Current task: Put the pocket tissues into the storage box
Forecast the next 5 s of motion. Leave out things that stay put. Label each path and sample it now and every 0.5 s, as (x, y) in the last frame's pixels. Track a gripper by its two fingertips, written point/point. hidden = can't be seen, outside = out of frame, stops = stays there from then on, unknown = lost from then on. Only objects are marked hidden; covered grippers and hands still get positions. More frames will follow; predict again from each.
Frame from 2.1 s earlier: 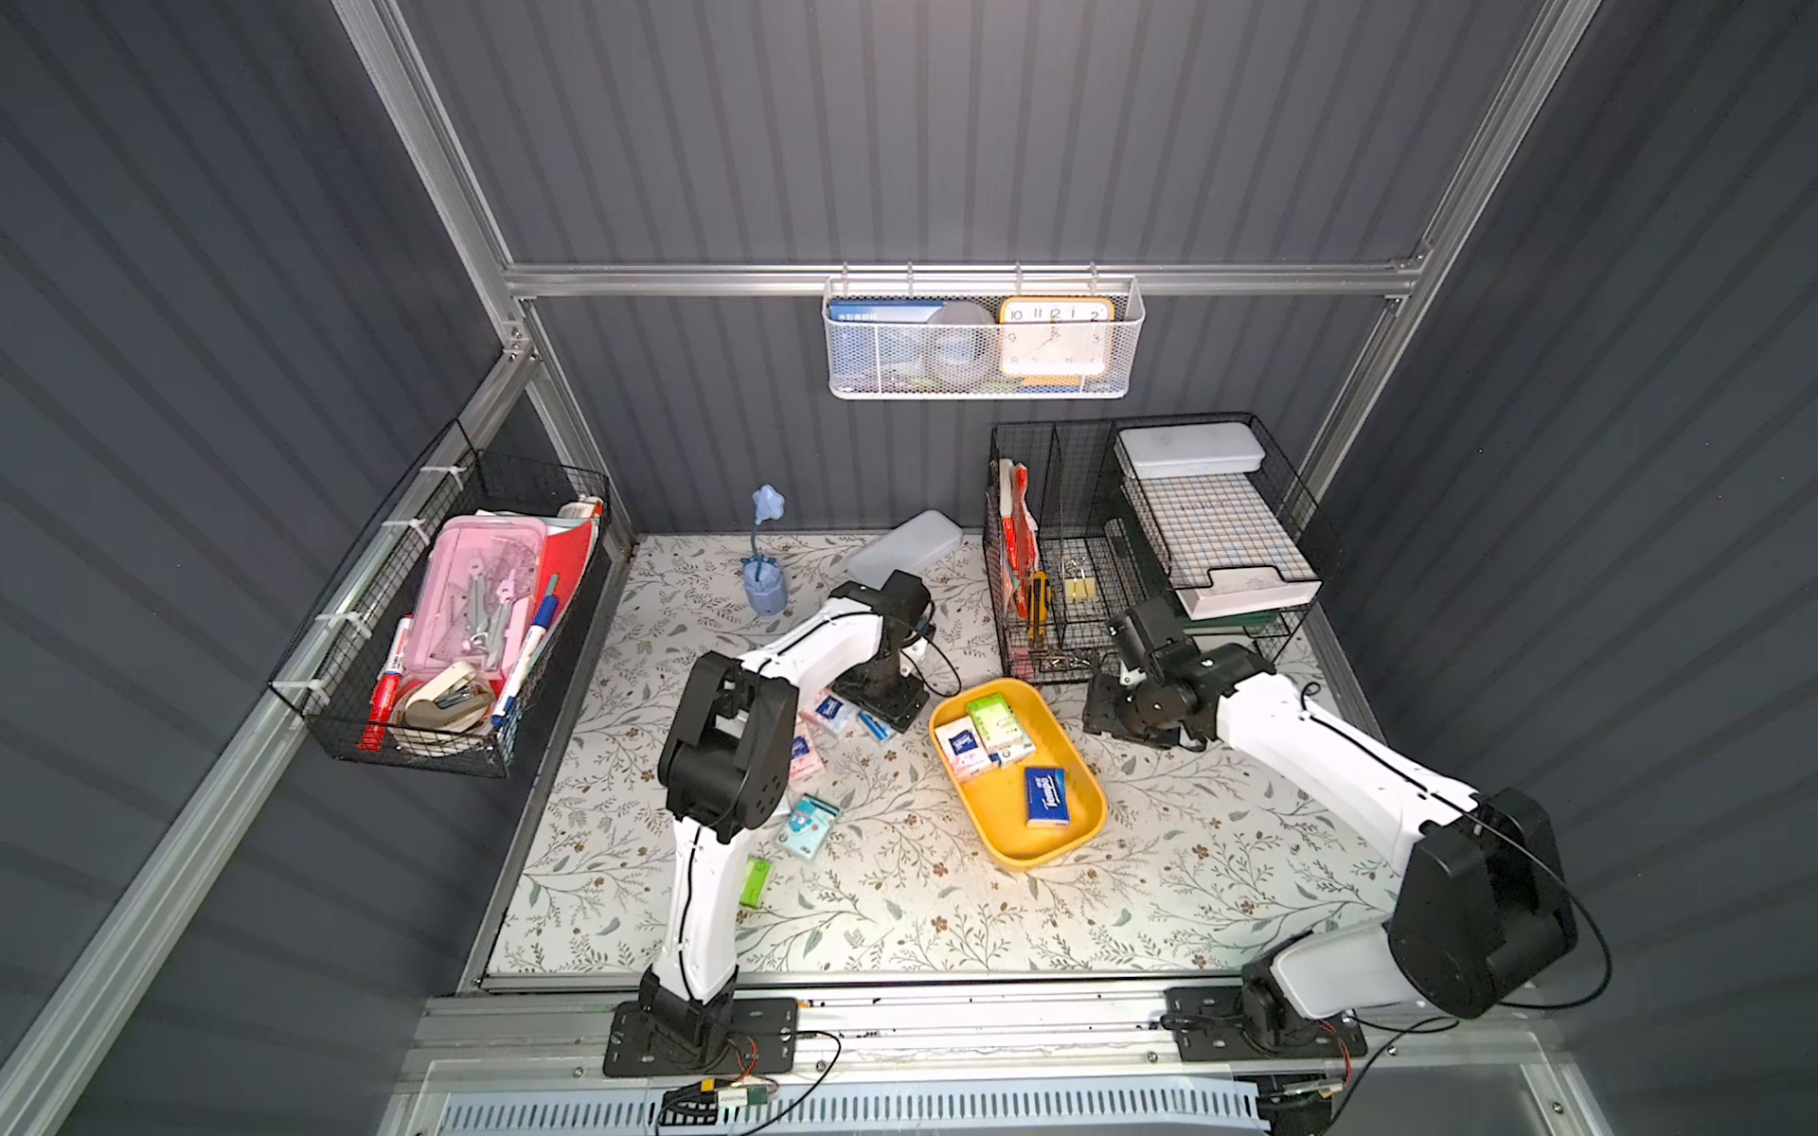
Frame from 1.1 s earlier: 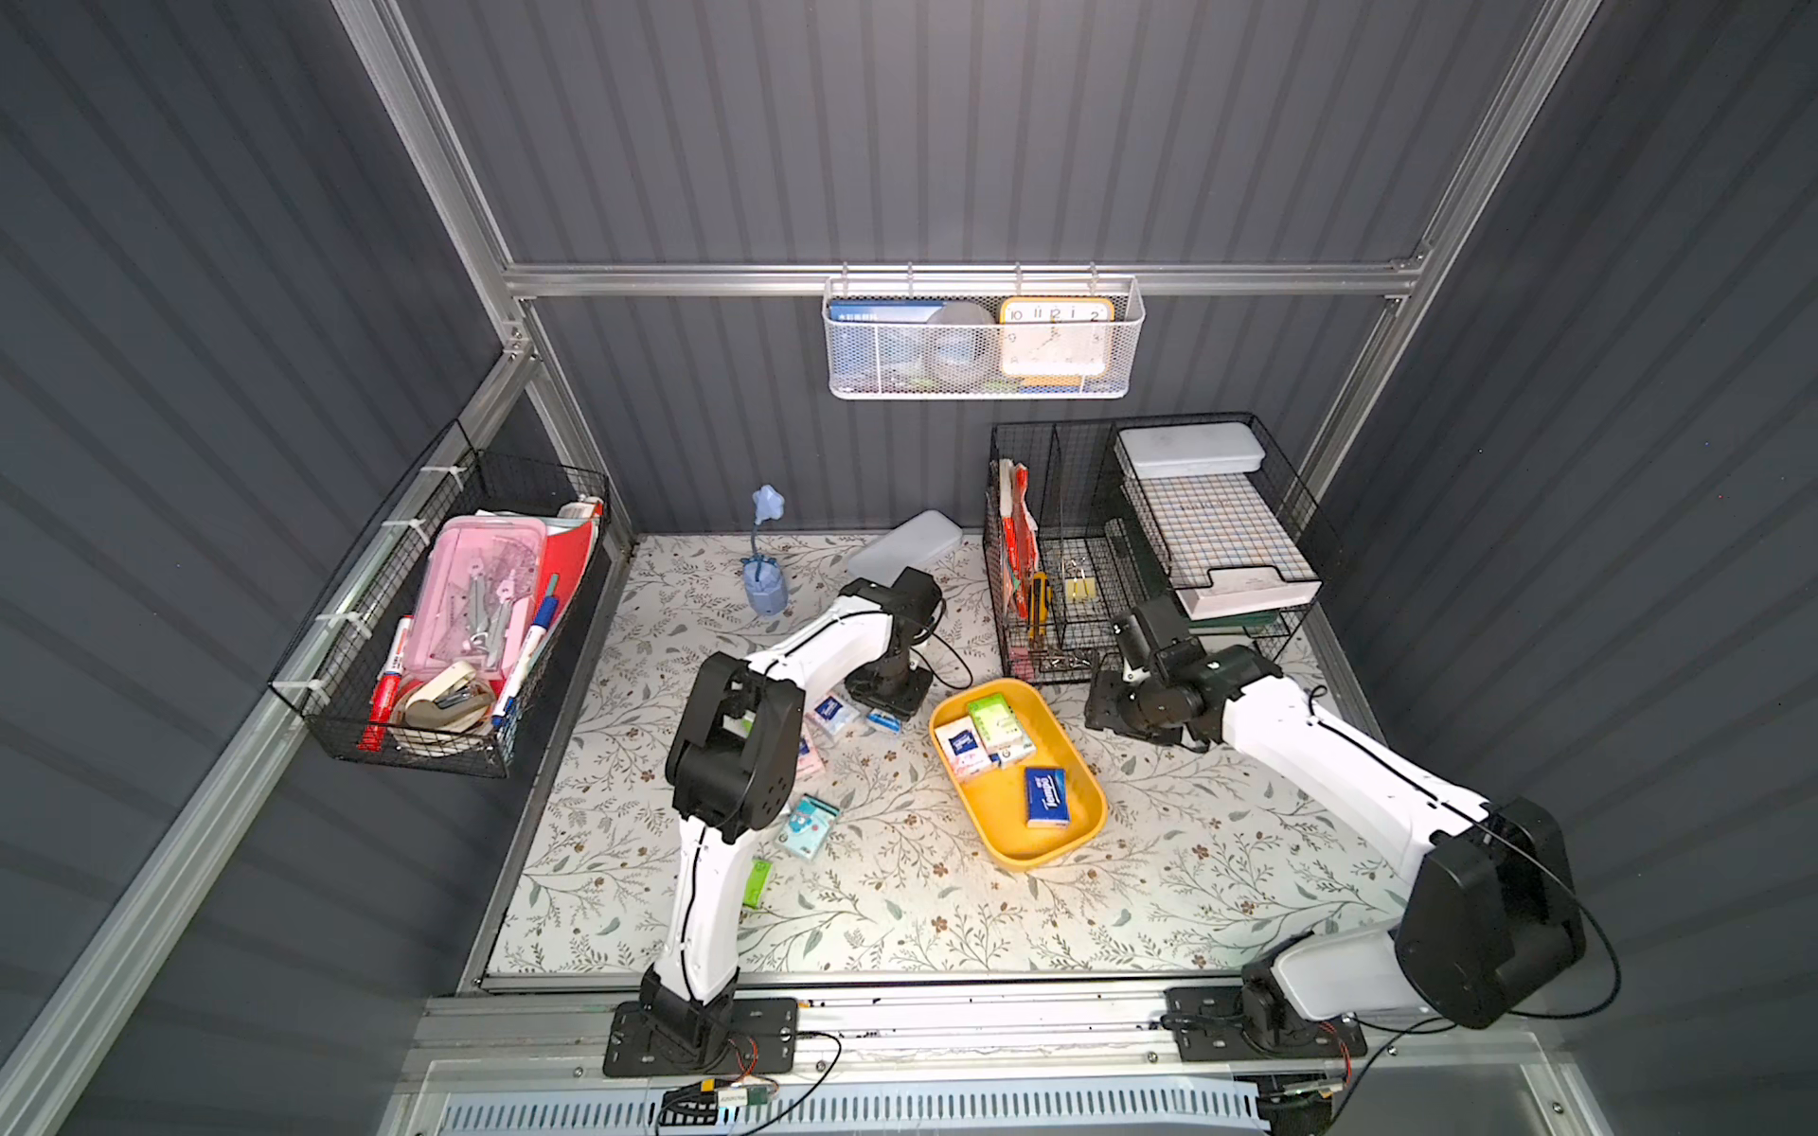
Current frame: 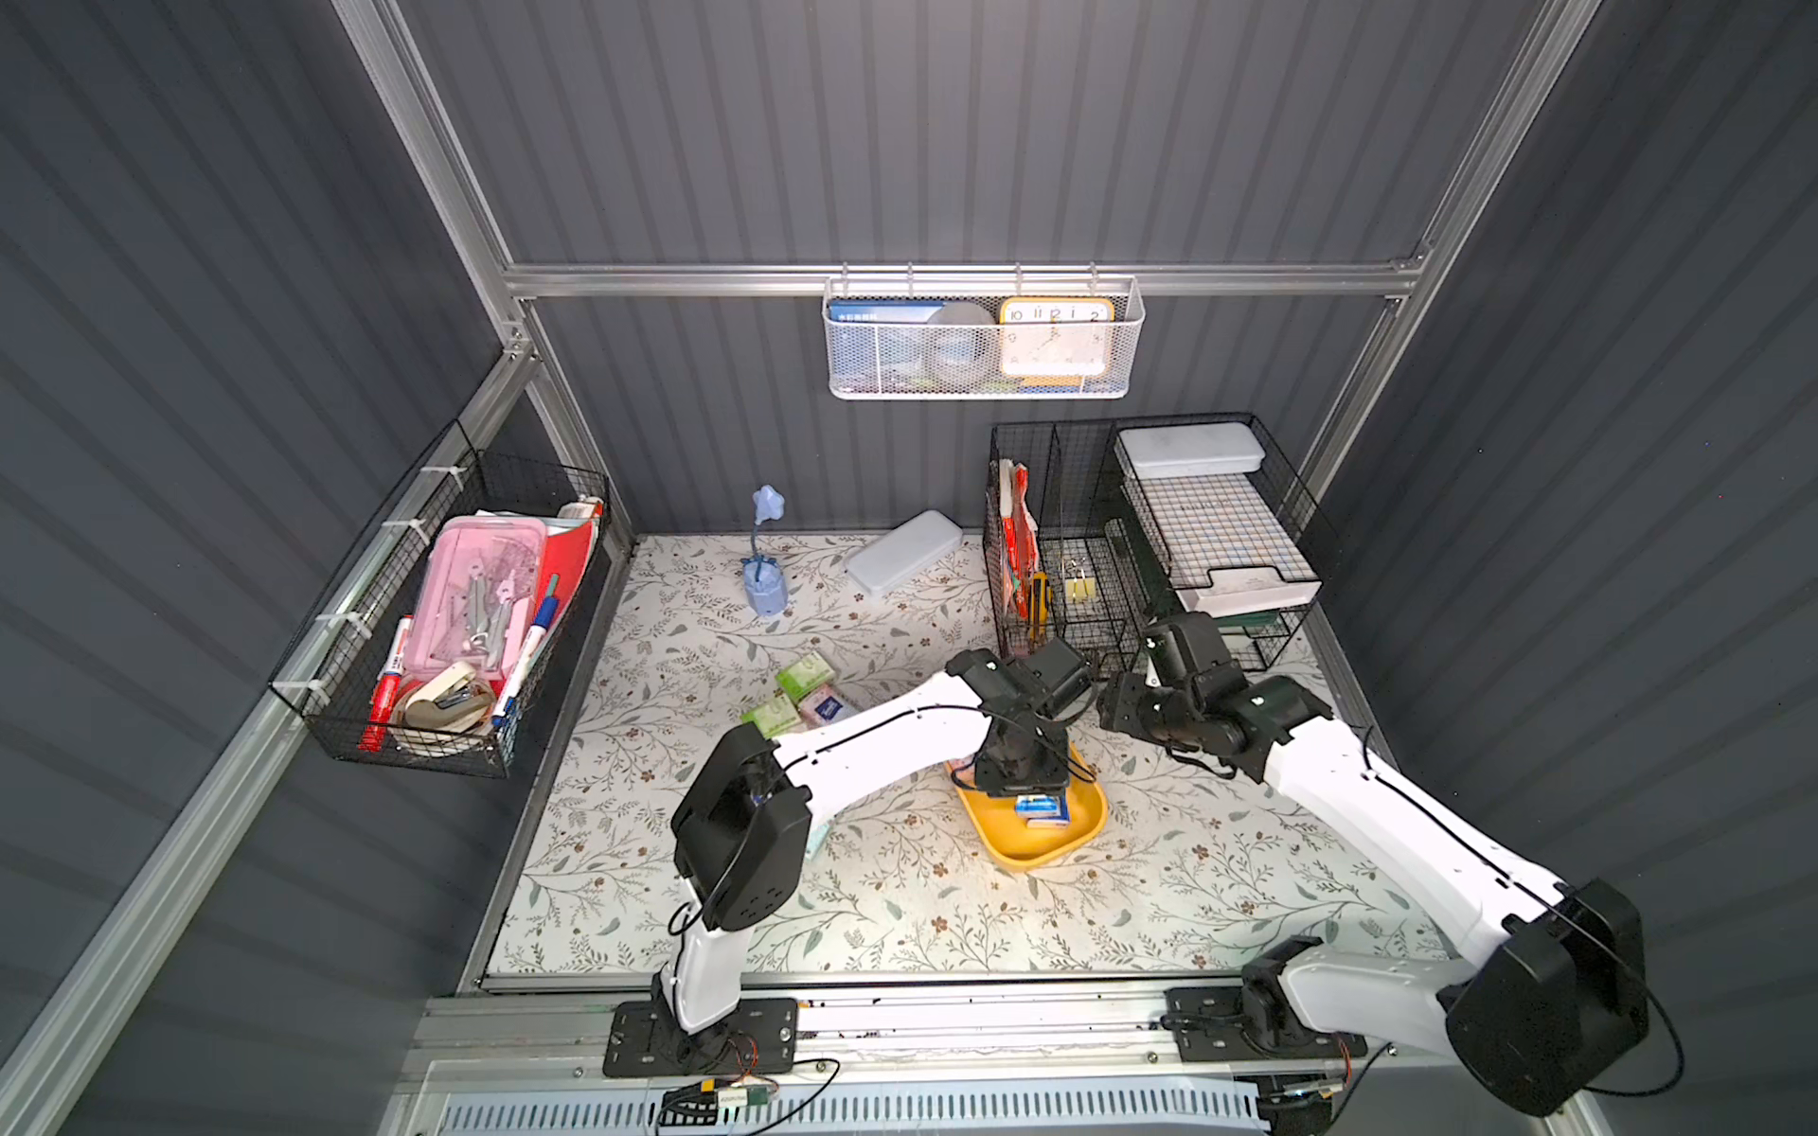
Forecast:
white and blue tissue pack: (835, 713) (835, 713) (835, 713) (835, 713) (835, 713) (835, 713) (835, 713) (835, 713) (838, 713) (864, 713) (919, 726)
robot's left gripper: (1023, 791)/(1055, 790) (1042, 790)/(1079, 790) (1029, 790)/(1084, 790) (1020, 766)/(1075, 767) (873, 699)/(937, 678) (821, 684)/(875, 649) (818, 715)/(867, 683) (816, 729)/(862, 697) (827, 723)/(858, 702) (830, 705)/(852, 689) (914, 720)/(942, 706)
robot's right gripper: (1103, 696)/(1143, 706) (1117, 699)/(1157, 710) (1122, 696)/(1162, 708) (1111, 694)/(1150, 705) (1076, 688)/(1117, 698) stops

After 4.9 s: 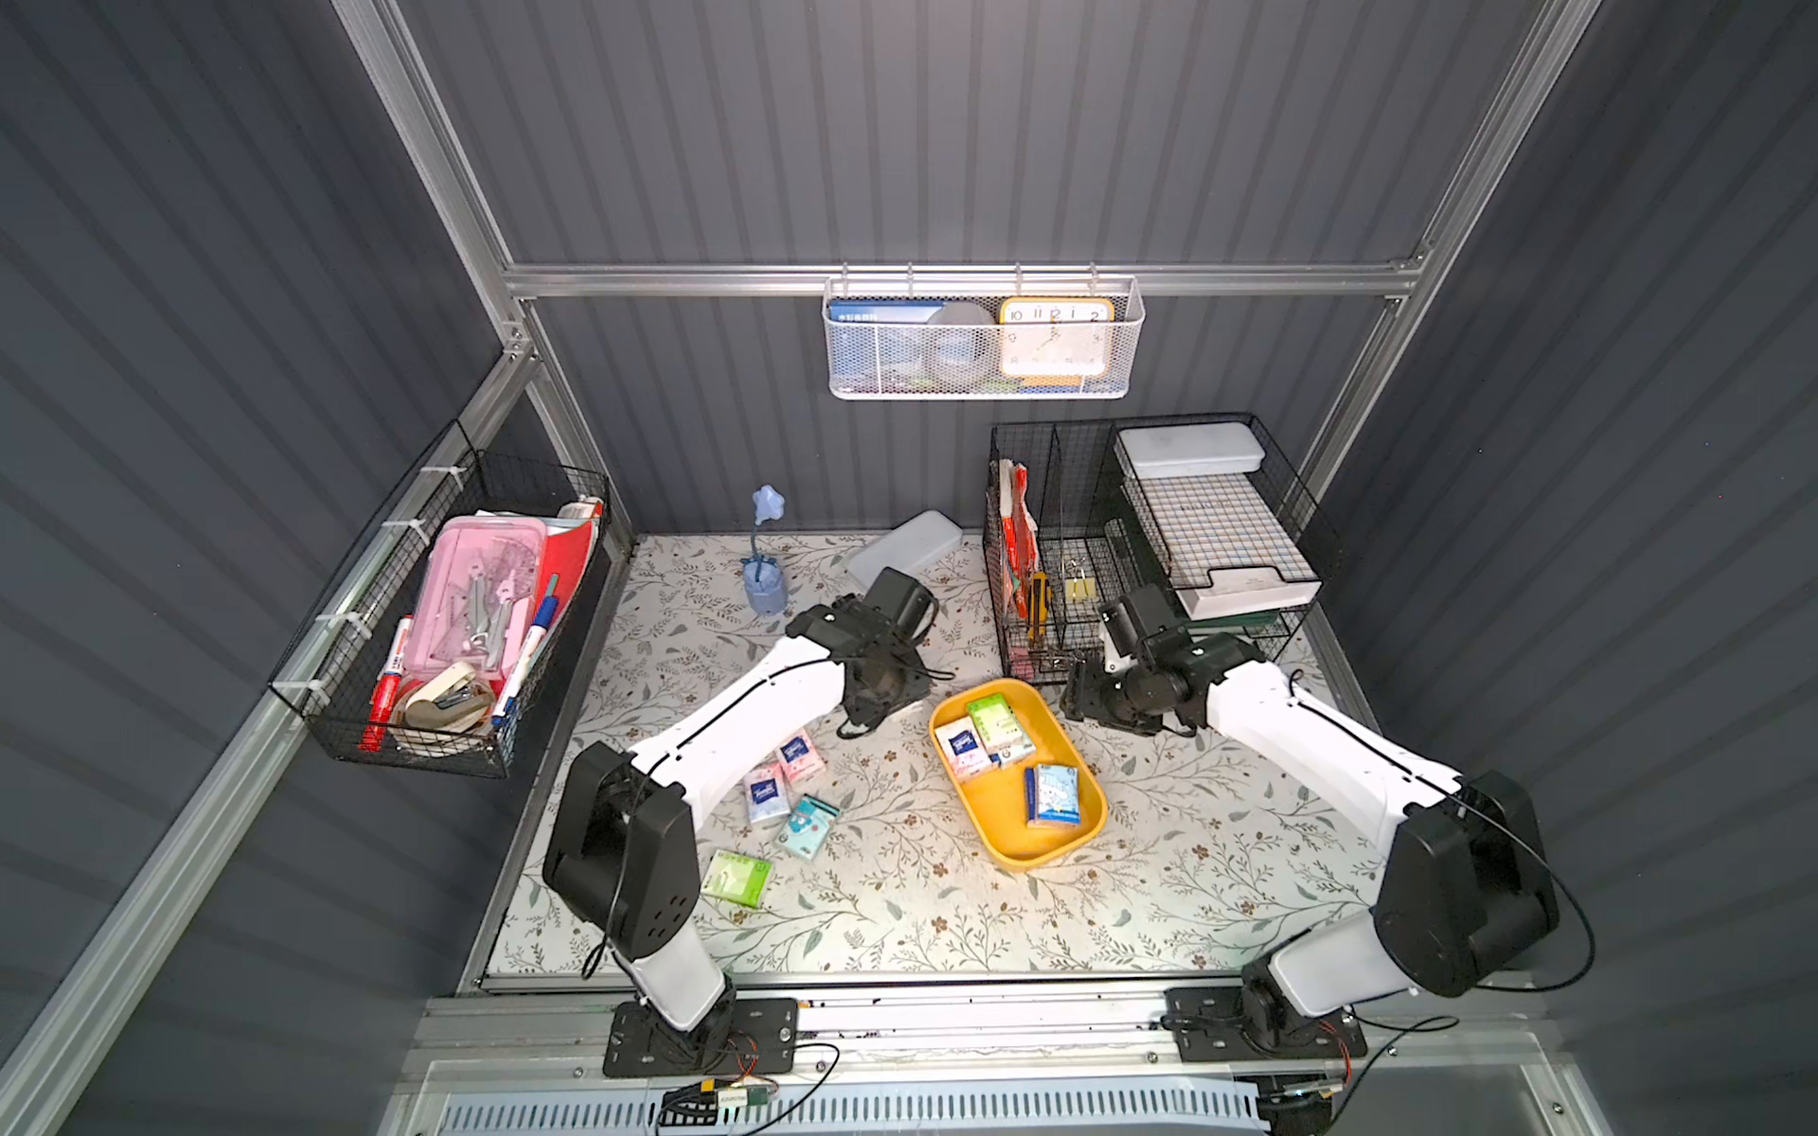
white and blue tissue pack: (903, 713) (983, 778) (1017, 818) stops
robot's left gripper: (886, 703)/(913, 689) (1001, 802)/(1033, 790) (998, 819)/(1030, 806) (984, 817)/(1032, 799) (987, 767)/(1036, 756) (860, 668)/(925, 678) (799, 656)/(860, 677) (787, 659)/(838, 679) (785, 664)/(830, 683) (795, 671)/(821, 680) (802, 666)/(821, 671)

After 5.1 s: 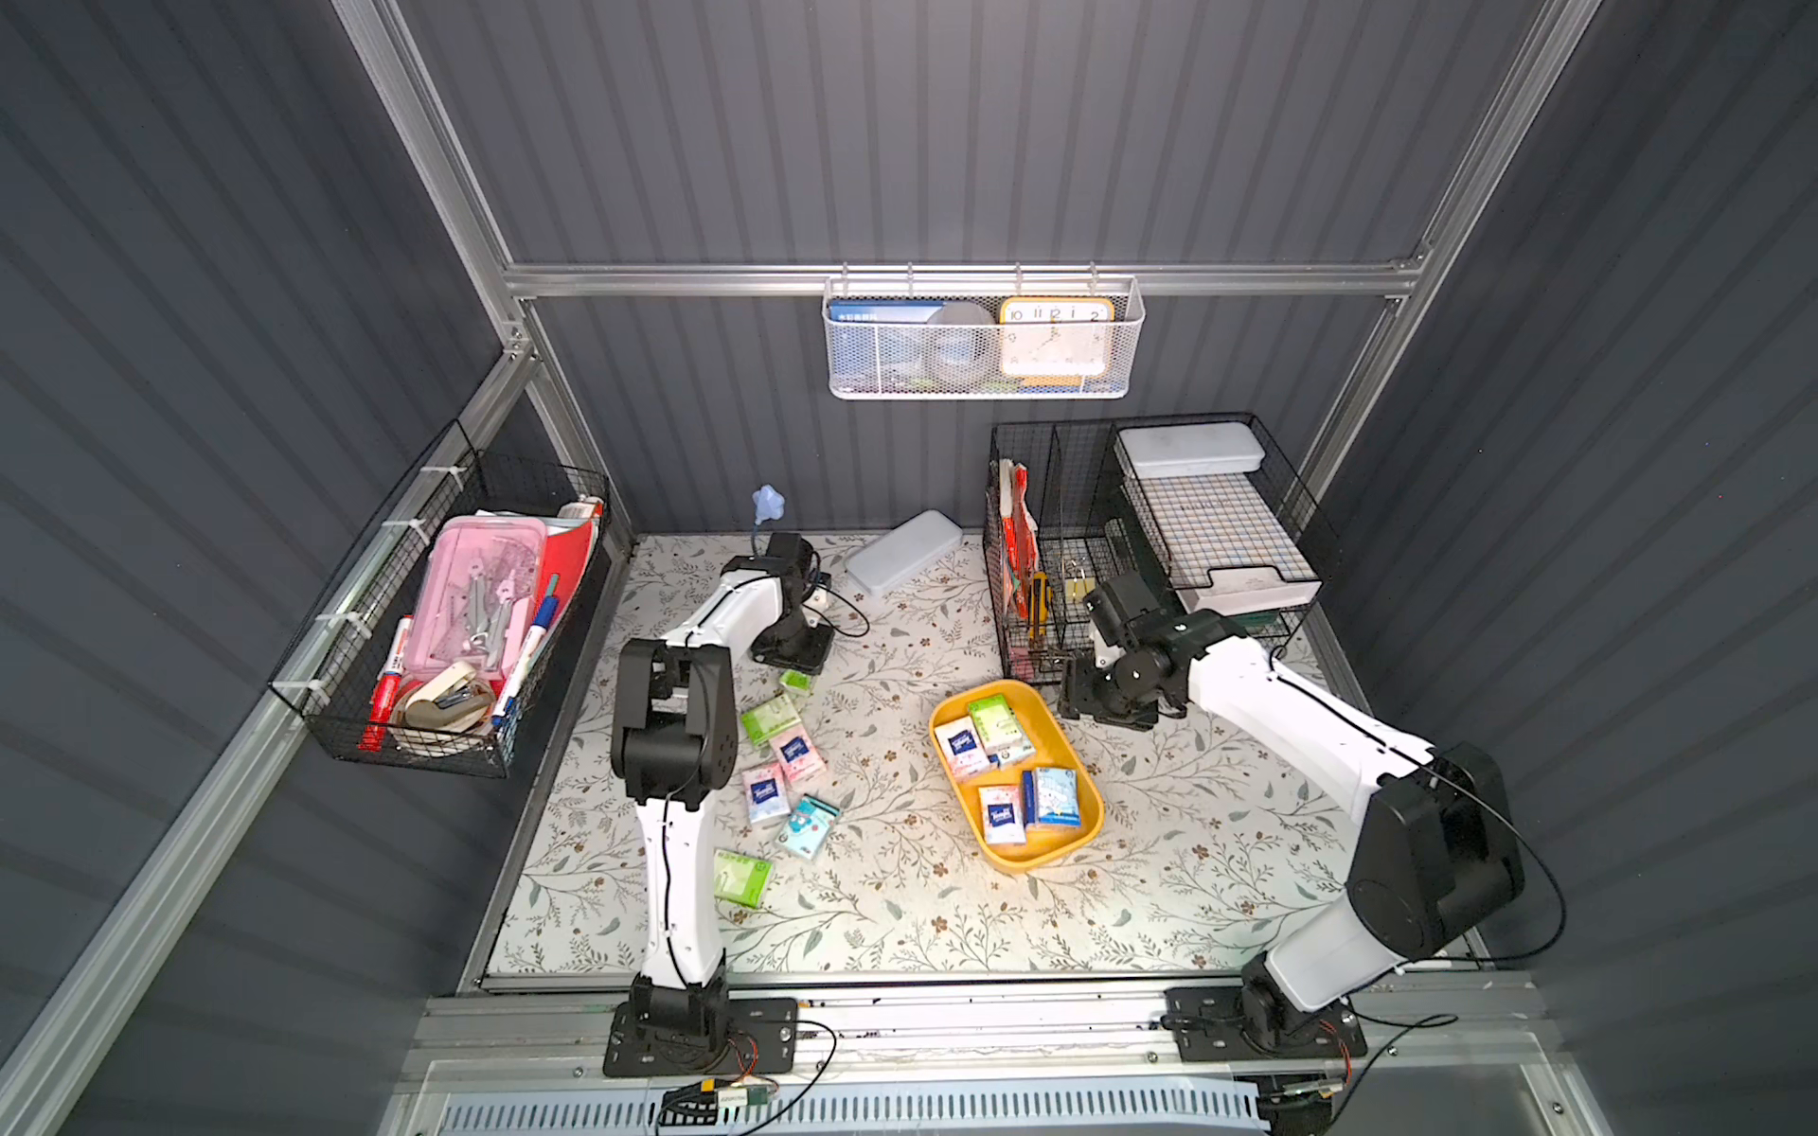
green tissue pack: (801, 670) (858, 670) (966, 755) (980, 773) (994, 790) stops
robot's left gripper: (803, 666)/(822, 671) (858, 663)/(879, 660) (959, 742)/(982, 734) (998, 792)/(1023, 786) (991, 795)/(1028, 786) (984, 795)/(1036, 783) (949, 725)/(1008, 716) (786, 722)/(854, 706) (758, 749)/(810, 726) (779, 759)/(824, 733) (781, 759)/(825, 734)

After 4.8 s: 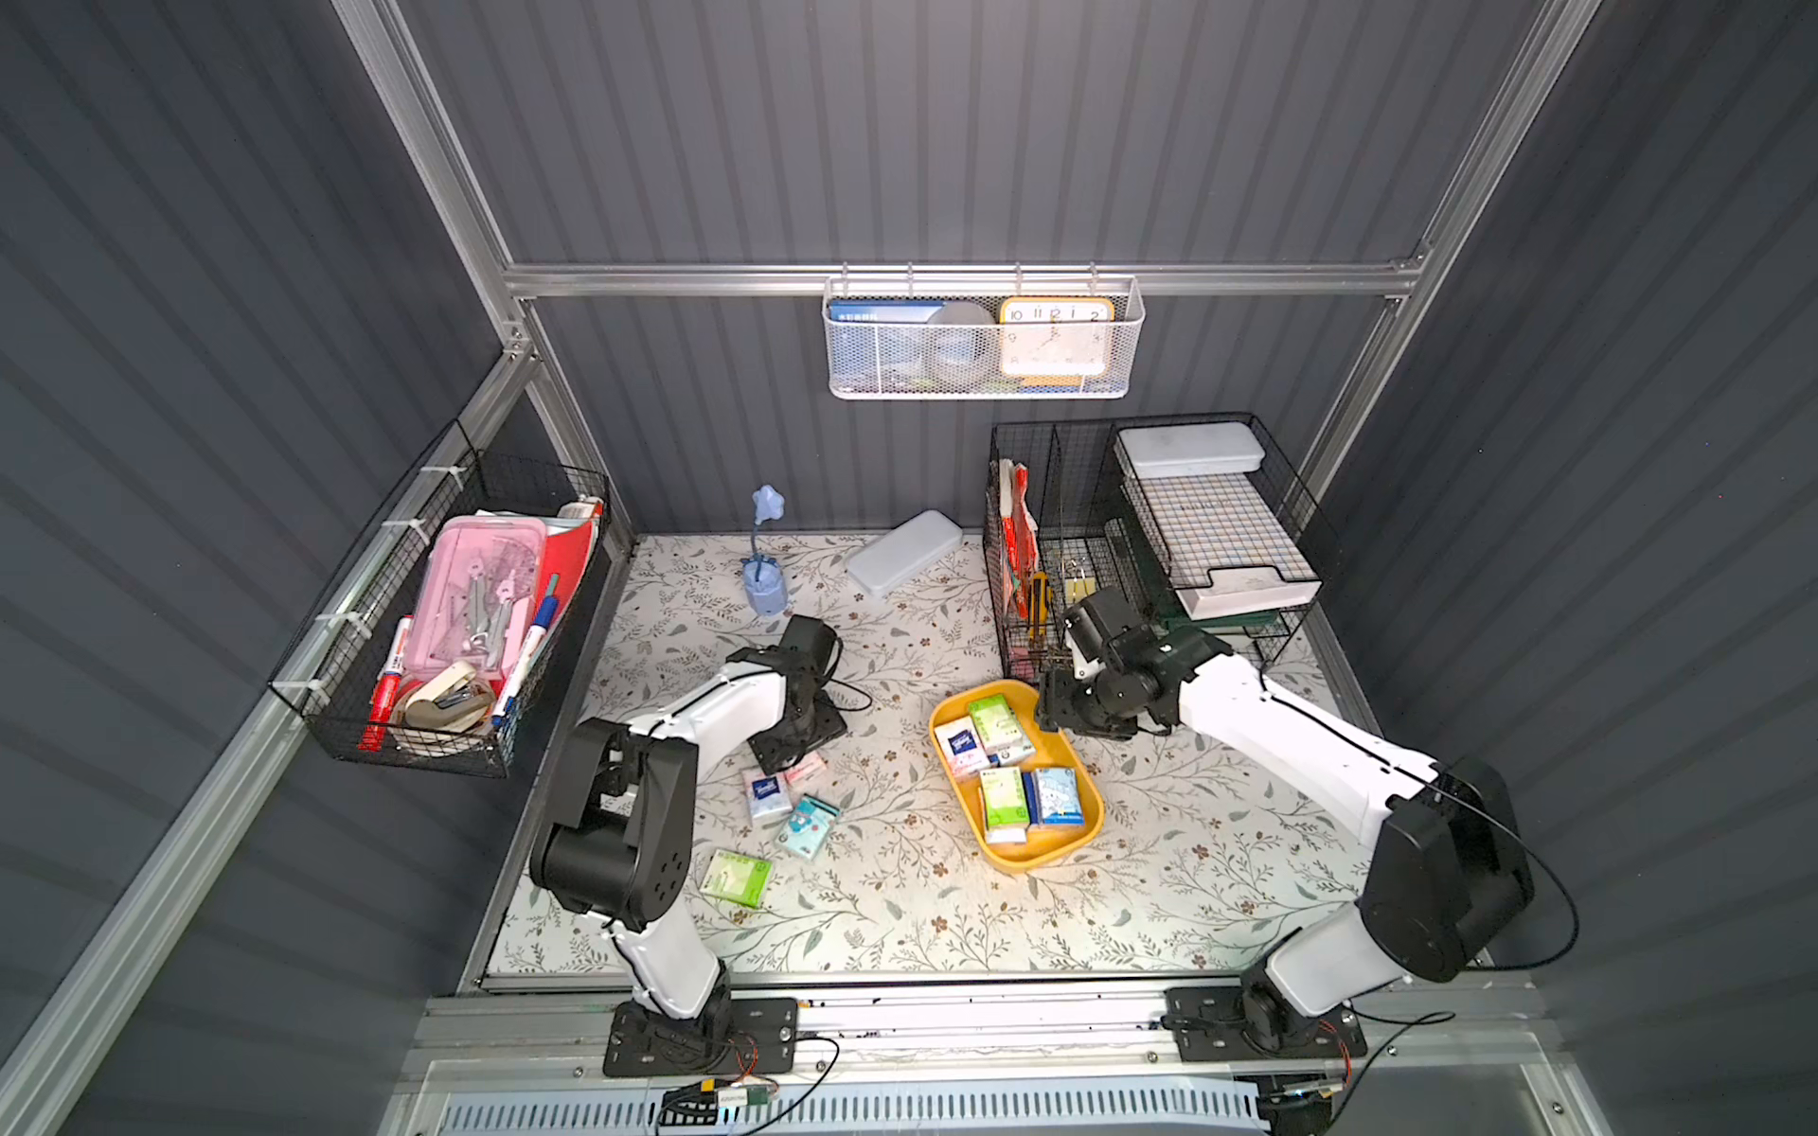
pink tissue pack: (801, 761) (807, 761) (811, 757) (824, 748) (841, 746) (850, 753) (852, 753) (853, 752) (873, 736) (926, 693) (1011, 736)
robot's left gripper: (781, 759)/(825, 734) (788, 756)/(820, 738) (797, 748)/(814, 739) (814, 733)/(827, 724) (832, 734)/(842, 728) (847, 742)/(874, 730) (822, 754)/(871, 732) (834, 749)/(868, 734) (841, 743)/(862, 734) (917, 679)/(941, 672) (1005, 732)/(1031, 728)
robot's right gripper: (1037, 709)/(1079, 713) (1035, 707)/(1077, 711) (1035, 707)/(1077, 711) (1036, 706)/(1079, 710) (1036, 706)/(1079, 710) (1037, 705)/(1079, 708) (1037, 704)/(1079, 708) (1037, 704)/(1079, 708) (1040, 701)/(1083, 705) (1055, 706)/(1099, 712) (1092, 703)/(1135, 714)

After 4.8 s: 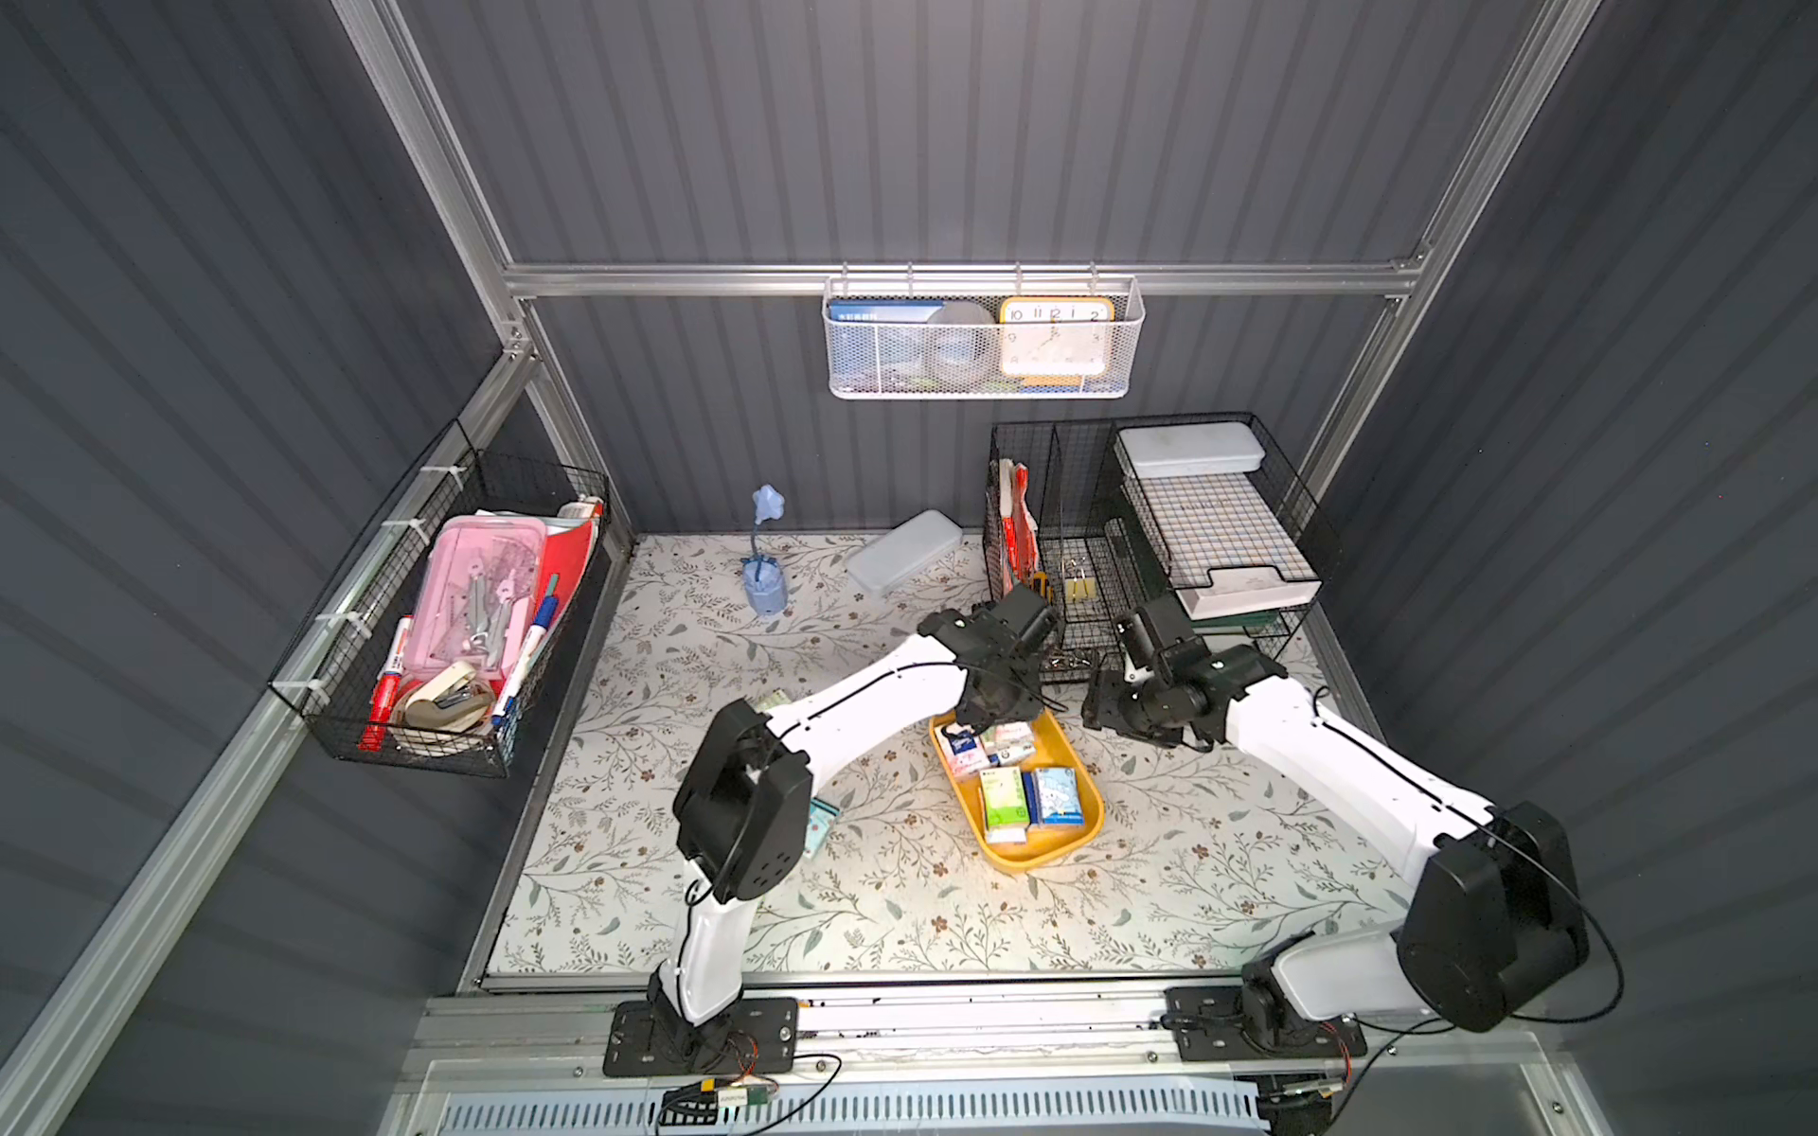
robot's left gripper: (1000, 712)/(1025, 708) (1008, 722)/(1038, 715) (988, 730)/(1050, 709) (878, 695)/(940, 665) (745, 731)/(805, 703) (745, 696)/(806, 688) (750, 720)/(809, 717) (765, 730)/(808, 729) (767, 724)/(796, 722) (826, 721)/(855, 712) (952, 743)/(985, 733)
robot's right gripper: (1086, 704)/(1129, 714) (1091, 700)/(1134, 711) (1088, 701)/(1131, 712) (1060, 702)/(1101, 709) (1034, 700)/(1075, 705) (1029, 698)/(1071, 702) (1018, 698)/(1060, 700) (1017, 699)/(1059, 701) (1020, 698)/(1062, 700) (1029, 701)/(1072, 704) (1055, 699)/(1099, 705)

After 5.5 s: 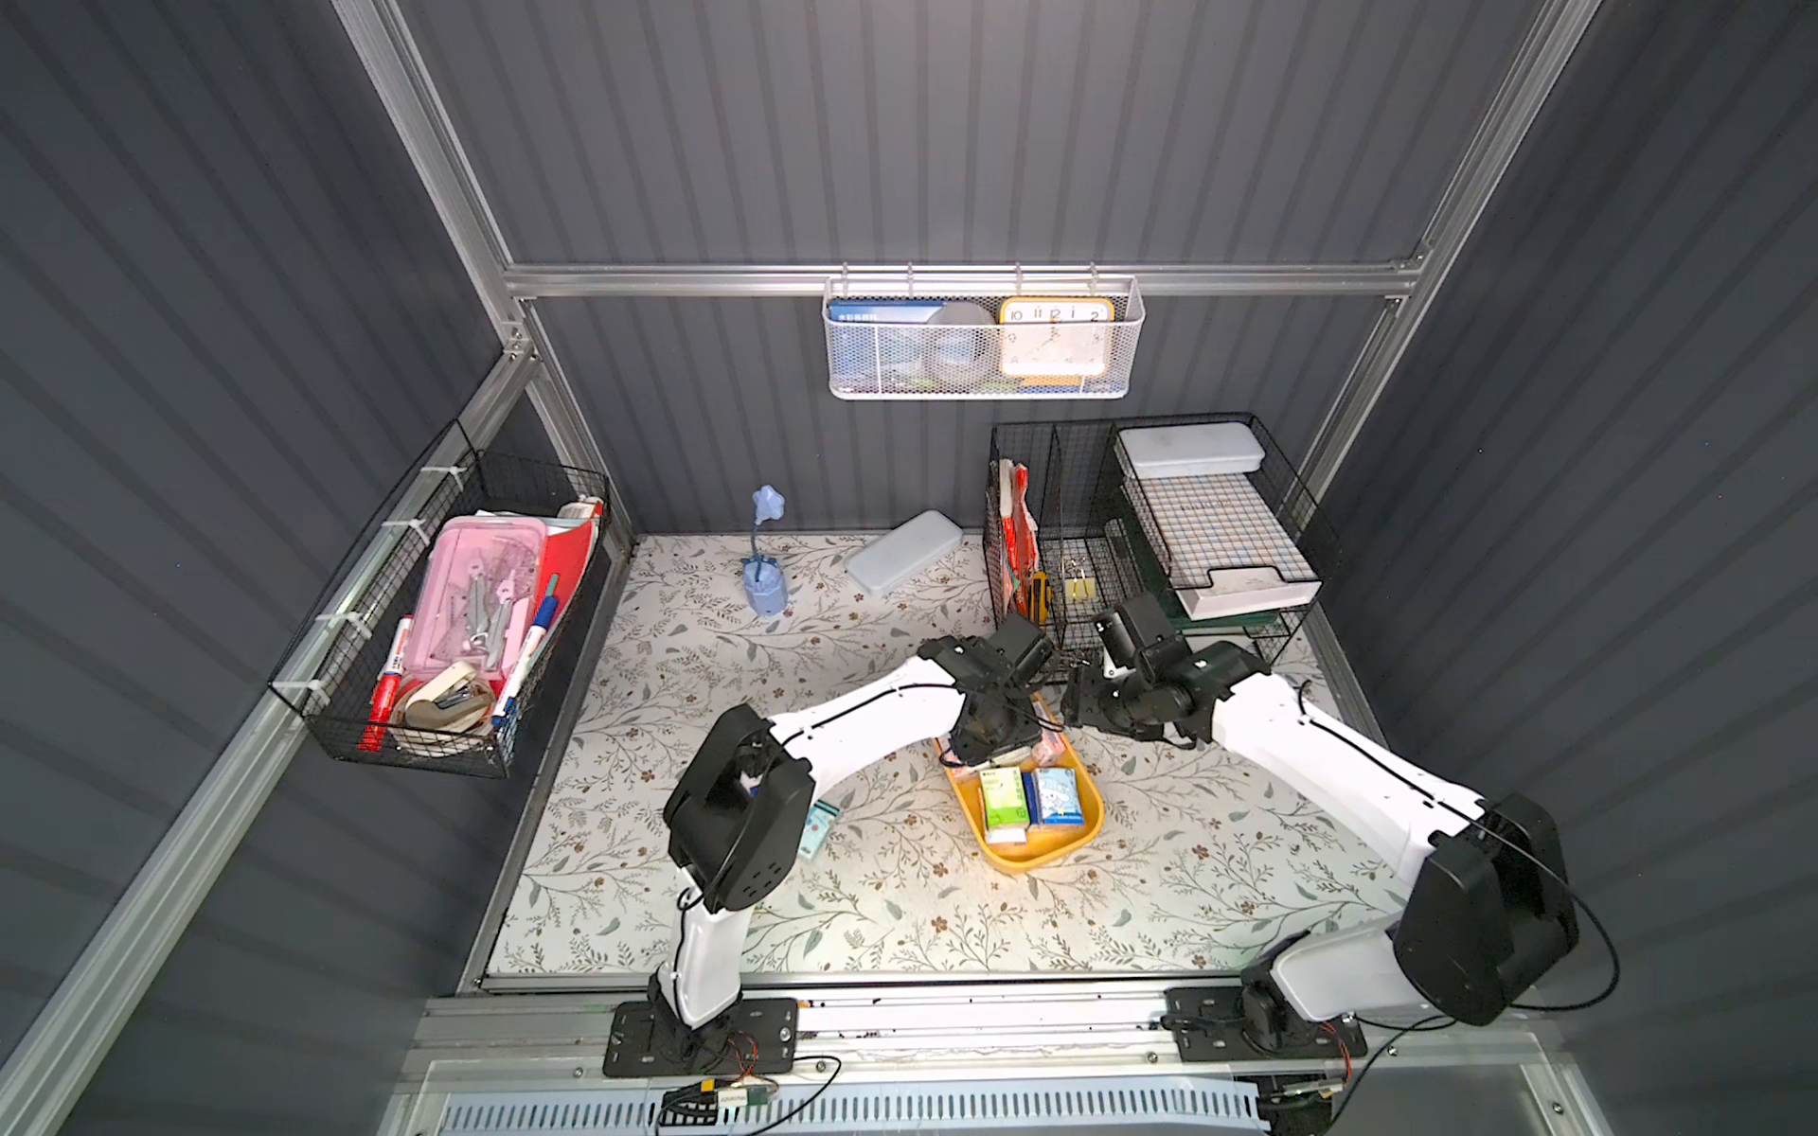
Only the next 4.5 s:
teal tissue pack: (810, 824) (810, 824) (810, 824) (810, 824) (810, 824) (810, 824) (815, 824) (827, 824) (833, 824) (849, 812)
robot's left gripper: (994, 750)/(1027, 738) (984, 745)/(1040, 725) (941, 728)/(1005, 711) (827, 790)/(893, 788) (799, 821)/(863, 827) (793, 814)/(856, 816) (812, 806)/(873, 803) (819, 807)/(884, 796) (783, 853)/(843, 813) (833, 806)/(889, 773)

